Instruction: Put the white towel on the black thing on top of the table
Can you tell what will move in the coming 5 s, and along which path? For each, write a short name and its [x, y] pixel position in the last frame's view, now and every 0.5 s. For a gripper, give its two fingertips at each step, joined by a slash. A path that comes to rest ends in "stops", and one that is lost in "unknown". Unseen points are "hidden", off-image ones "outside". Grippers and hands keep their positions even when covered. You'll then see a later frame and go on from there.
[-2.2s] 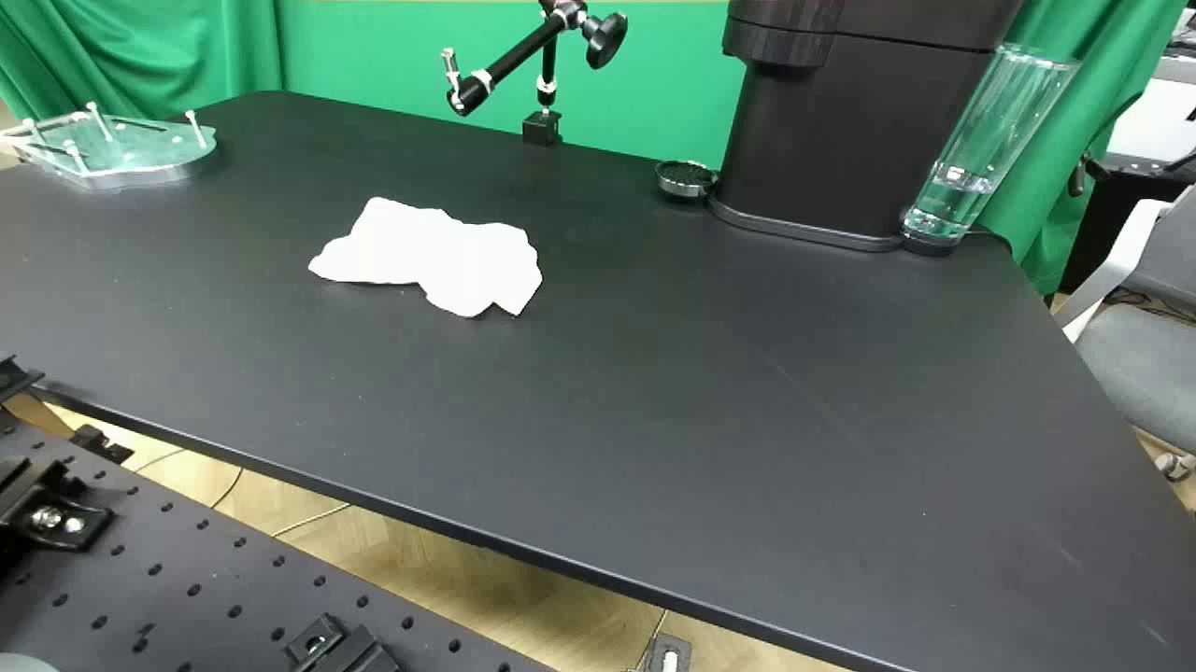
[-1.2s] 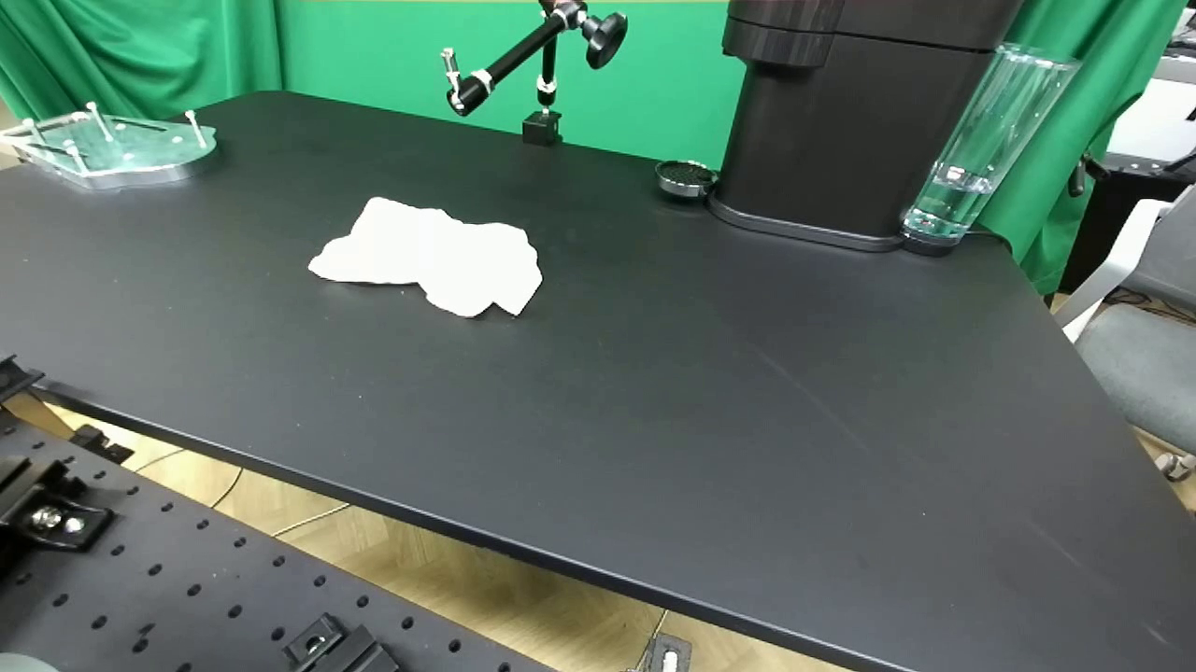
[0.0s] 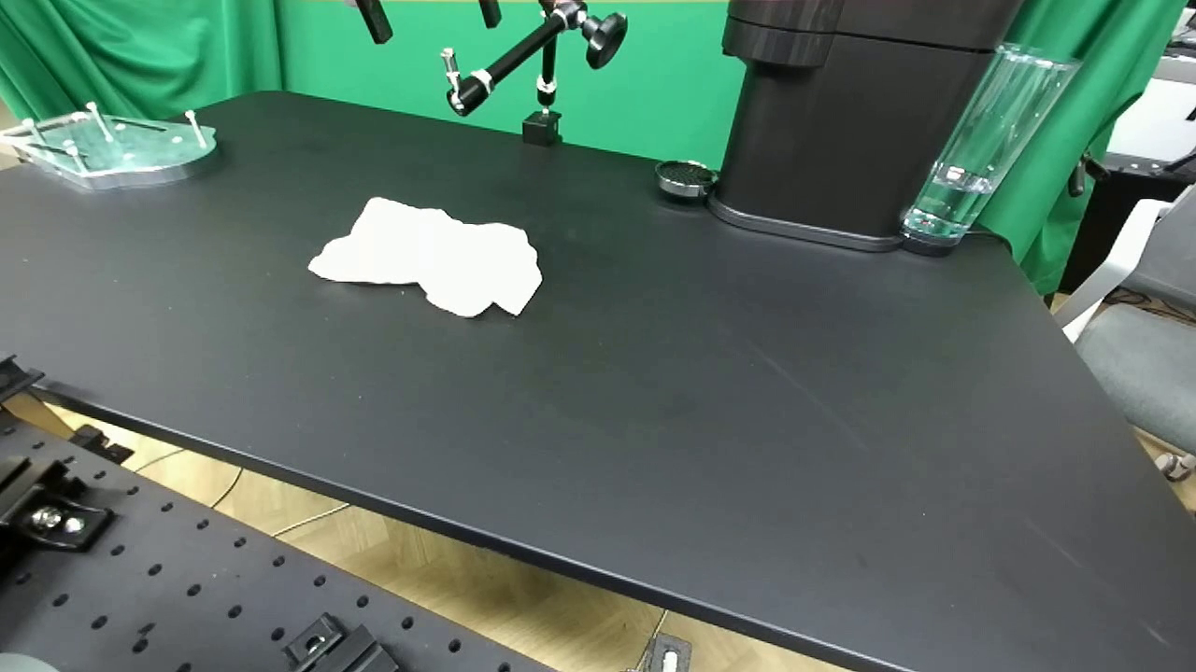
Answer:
white towel: [432, 256] [432, 256] [432, 256] [432, 256] [432, 256] [432, 256] [432, 256] [432, 256] [435, 255] [439, 239] [435, 166]
gripper: [491, 21]/[390, 38] [493, 74]/[394, 91] [515, 162]/[422, 188] [492, 225]/[403, 242] [492, 226]/[407, 242] [483, 228]/[399, 238] [468, 252]/[402, 255] [454, 264]/[431, 265] [447, 252]/[446, 252] [448, 198]/[446, 198] [439, 93]/[437, 94]

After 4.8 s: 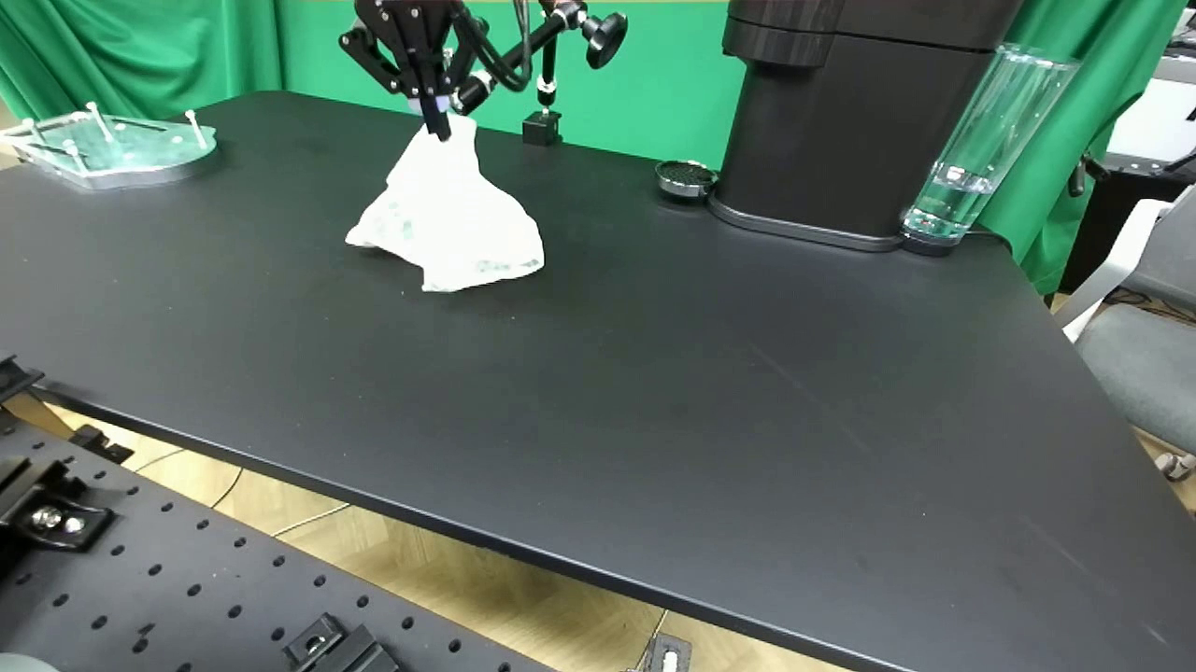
white towel: [447, 217] [417, 90] [433, 30] [445, 58] [454, 78] [457, 78] [454, 78] [457, 78] [460, 78] stops
gripper: [444, 141]/[442, 141] outside outside outside [437, 30]/[436, 30] [435, 57]/[434, 57] [439, 39]/[438, 40] [439, 42]/[438, 42] [438, 67]/[436, 67] stops

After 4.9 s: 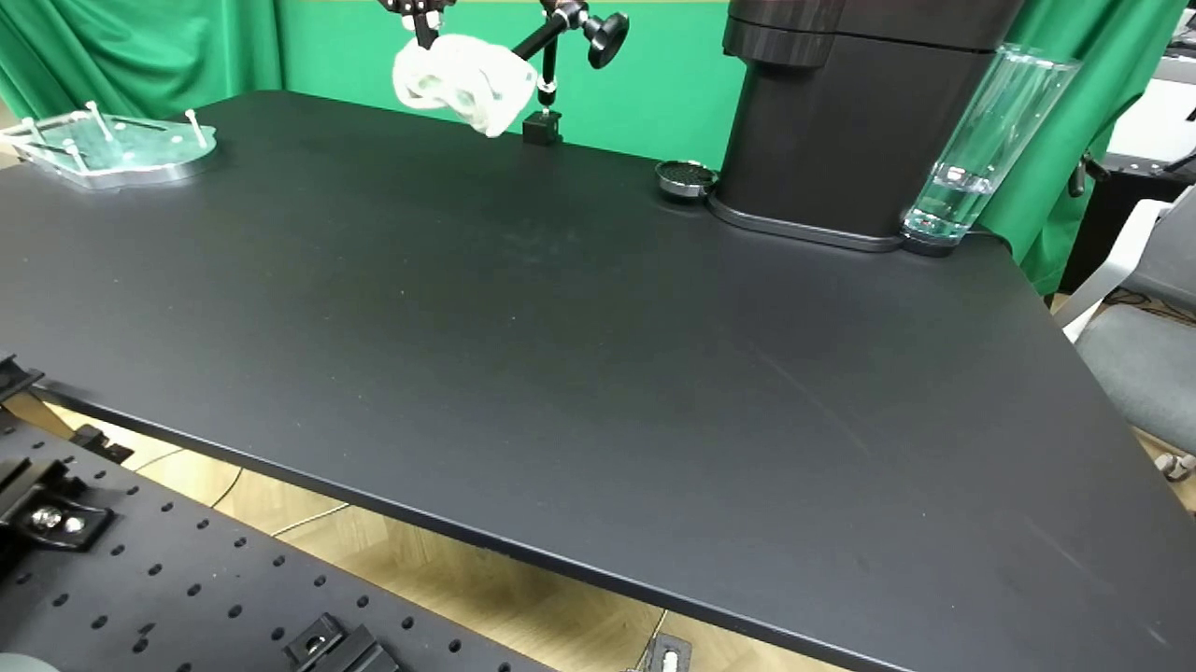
white towel: [465, 78] [471, 88] [452, 147] [450, 178] [448, 209] stops
gripper: [434, 61]/[433, 61] [443, 72]/[441, 73] [455, 75]/[427, 79] [467, 43]/[397, 55] [471, 84]/[387, 107] [469, 89]/[384, 112] [469, 89]/[384, 113] [462, 94]/[386, 109] [465, 148]/[392, 148] [481, 190]/[412, 188] [460, 211]/[428, 210]

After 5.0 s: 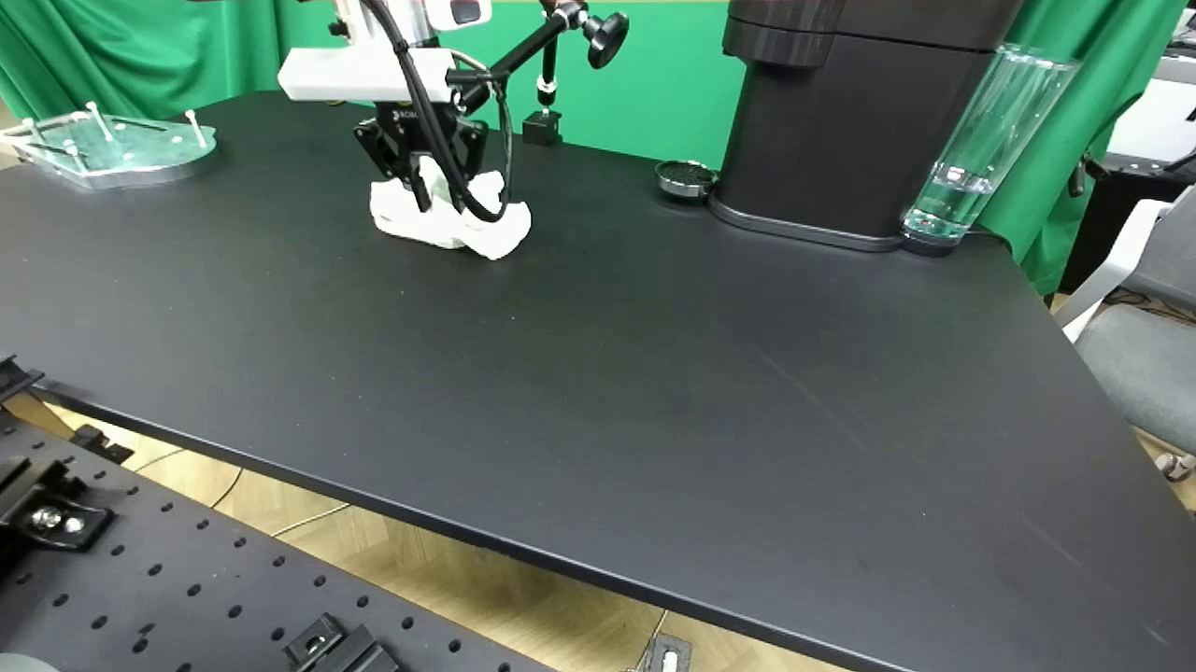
white towel: [448, 209] [446, 207] [432, 171] [437, 86] [459, 72] [468, 82] [469, 85] [475, 80] [481, 92] [486, 112] [490, 133]
gripper: [460, 211]/[428, 210] [429, 207]/[428, 207] [417, 108]/[416, 108] outside outside outside [528, 7]/[528, 7] [555, 39]/[555, 39] [555, 66]/[553, 66] [560, 63]/[526, 68] [555, 35]/[492, 48]

